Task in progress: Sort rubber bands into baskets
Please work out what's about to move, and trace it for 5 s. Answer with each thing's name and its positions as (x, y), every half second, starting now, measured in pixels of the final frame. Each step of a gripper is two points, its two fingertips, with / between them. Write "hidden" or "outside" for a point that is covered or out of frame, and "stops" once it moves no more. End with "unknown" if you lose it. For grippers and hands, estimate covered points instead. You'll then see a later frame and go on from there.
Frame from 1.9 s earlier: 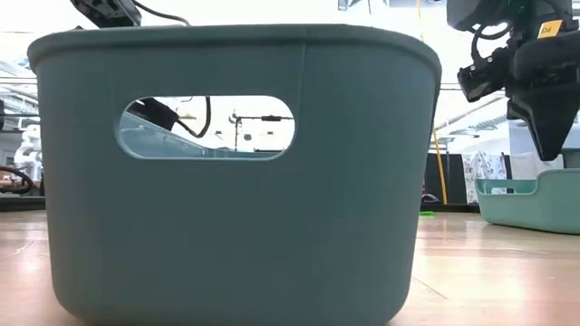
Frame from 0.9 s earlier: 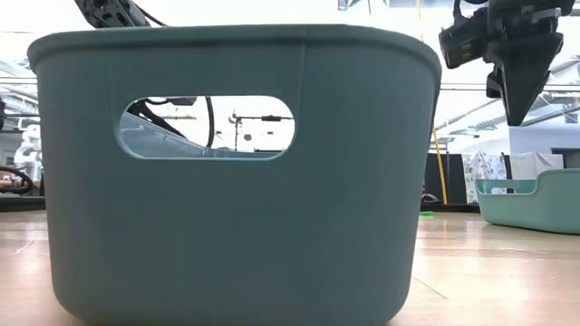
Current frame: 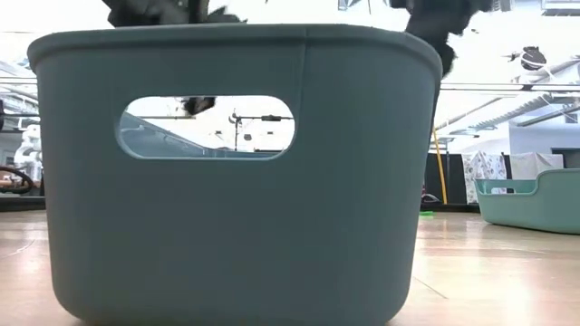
green rubber band: hidden (309, 13) (302, 12) (297, 11) (334, 10) hidden hidden hidden hidden hidden hidden
left gripper: (196, 114)/(189, 114) (225, 72)/(217, 72) (231, 63)/(222, 63) (231, 63)/(222, 63) (225, 68)/(216, 68) (218, 80)/(210, 80) (211, 95)/(204, 95) (204, 110)/(198, 110) stops
right gripper: (420, 98)/(427, 98) (327, 18)/(334, 18) (299, 3)/(306, 6) (294, 4)/(302, 10) (320, 9)/(333, 12) (383, 45)/(397, 46) (466, 101)/(476, 101) (548, 158)/(556, 157) (552, 153)/(560, 153) (555, 149)/(564, 149) outside

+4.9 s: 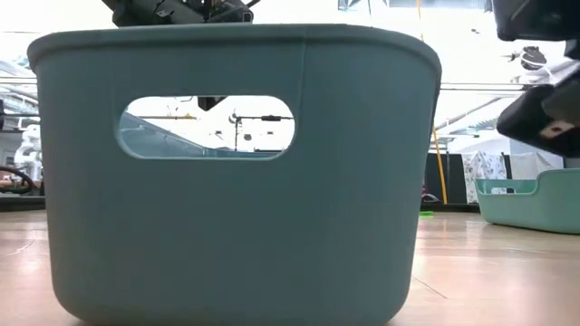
green rubber band: hidden hidden (556, 161) (536, 115) (542, 141) (546, 157) hidden hidden hidden hidden hidden
left gripper: (208, 110)/(202, 109) (208, 110)/(202, 109) (208, 110)/(202, 109) (208, 110)/(202, 109) (206, 110)/(201, 109) (202, 112)/(197, 110) (203, 117)/(198, 118) (200, 110)/(194, 112) (180, 90)/(173, 90) (178, 87)/(171, 87) (177, 86)/(169, 86)
right gripper: outside outside (571, 154)/(578, 154) (534, 116)/(542, 116) (539, 137)/(548, 137) (529, 149)/(538, 149) (465, 141)/(473, 141) (384, 146)/(392, 146) (354, 176)/(363, 176) (334, 196)/(343, 196) (328, 196)/(336, 196)

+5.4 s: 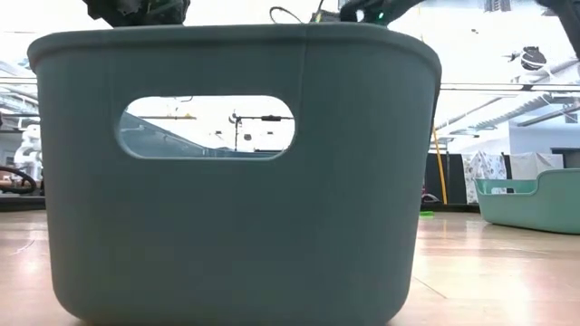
green rubber band: (421, 214) (421, 214) (421, 214) (421, 214) (421, 214) (421, 214) (421, 214) (429, 212) (427, 176) (483, 154) hidden
left gripper: (177, 86)/(169, 86) (182, 86)/(175, 86) (211, 91)/(204, 92) (242, 98)/(236, 101) (241, 98)/(236, 101) (241, 99)/(236, 102) (241, 102)/(236, 105) (242, 104)/(236, 107) (243, 103)/(237, 107) (239, 108)/(234, 113) (237, 123)/(233, 128)
right gripper: (340, 172)/(346, 172) (423, 136)/(429, 135) (515, 147)/(521, 147) (521, 165)/(531, 167) (478, 152)/(488, 158) (421, 185)/(432, 191) (410, 210)/(423, 211) (420, 212)/(427, 213) (419, 170)/(425, 171) (482, 149)/(487, 149) (521, 160)/(528, 160)

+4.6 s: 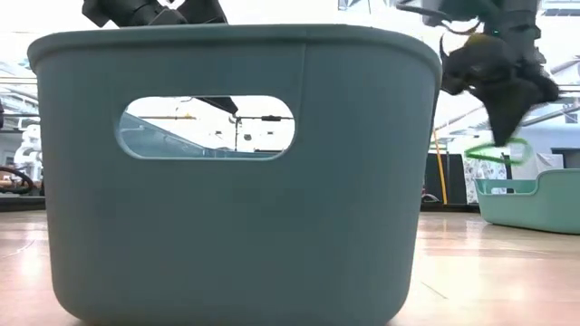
left gripper: (237, 110)/(233, 114) (237, 126)/(232, 131) (234, 139)/(228, 145) (231, 128)/(226, 133) (236, 161)/(228, 165) (254, 160)/(246, 164) (272, 160)/(265, 164) (297, 139)/(290, 144) (330, 100)/(324, 104) (349, 86)/(343, 91) (349, 86)/(343, 91)
right gripper: (498, 146)/(503, 146) (527, 164)/(535, 164) (539, 168)/(549, 169) (421, 134)/(431, 136) (362, 181)/(373, 183) (357, 178)/(366, 179) (352, 174)/(359, 175) (374, 159)/(381, 159) (449, 152)/(455, 151) (515, 177)/(521, 177) (524, 185)/(532, 186)

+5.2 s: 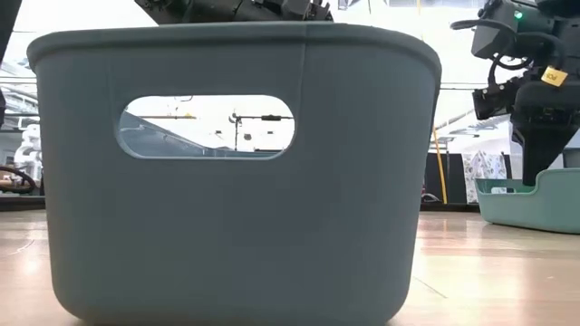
left gripper: (349, 86)/(343, 91) (349, 59)/(343, 63) (341, 9)/(330, 27) outside outside (157, 15)/(152, 18) (150, 56)/(143, 65) (161, 89)/(152, 98) (160, 92)/(153, 99) stops
right gripper: (524, 185)/(532, 186) (500, 145)/(507, 146) (443, 67)/(448, 73) (385, 0)/(390, 5) outside (414, 0)/(417, 5) (444, 25)/(440, 41) (452, 86)/(449, 99) (453, 98)/(452, 107) (455, 109)/(455, 114) (455, 111)/(456, 116)

